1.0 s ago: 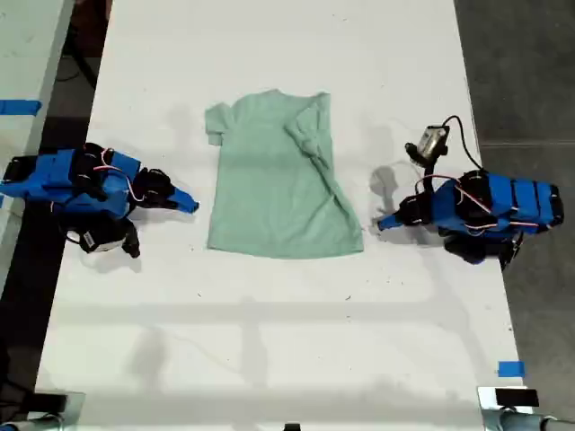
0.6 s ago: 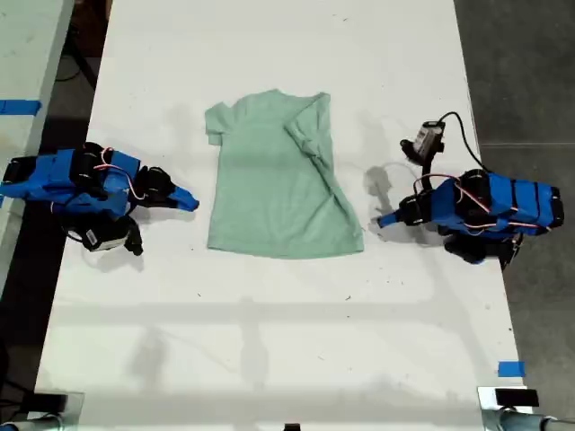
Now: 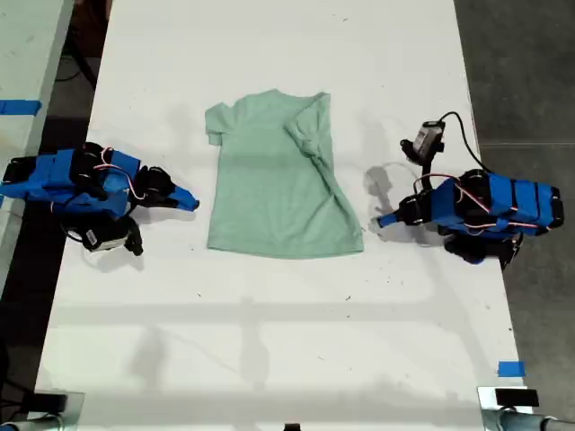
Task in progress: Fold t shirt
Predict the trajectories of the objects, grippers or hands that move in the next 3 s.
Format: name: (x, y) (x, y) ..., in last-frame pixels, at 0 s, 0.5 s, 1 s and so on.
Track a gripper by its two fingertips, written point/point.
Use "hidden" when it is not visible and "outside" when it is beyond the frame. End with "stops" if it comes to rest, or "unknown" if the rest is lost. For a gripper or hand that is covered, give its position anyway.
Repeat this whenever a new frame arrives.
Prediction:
robot's left gripper: (195, 209)/(195, 209) (204, 177)/(214, 176) (209, 125)/(230, 124) (213, 129)/(218, 128) (227, 110)/(227, 110) (260, 132)/(274, 133) (242, 113)/(258, 113)

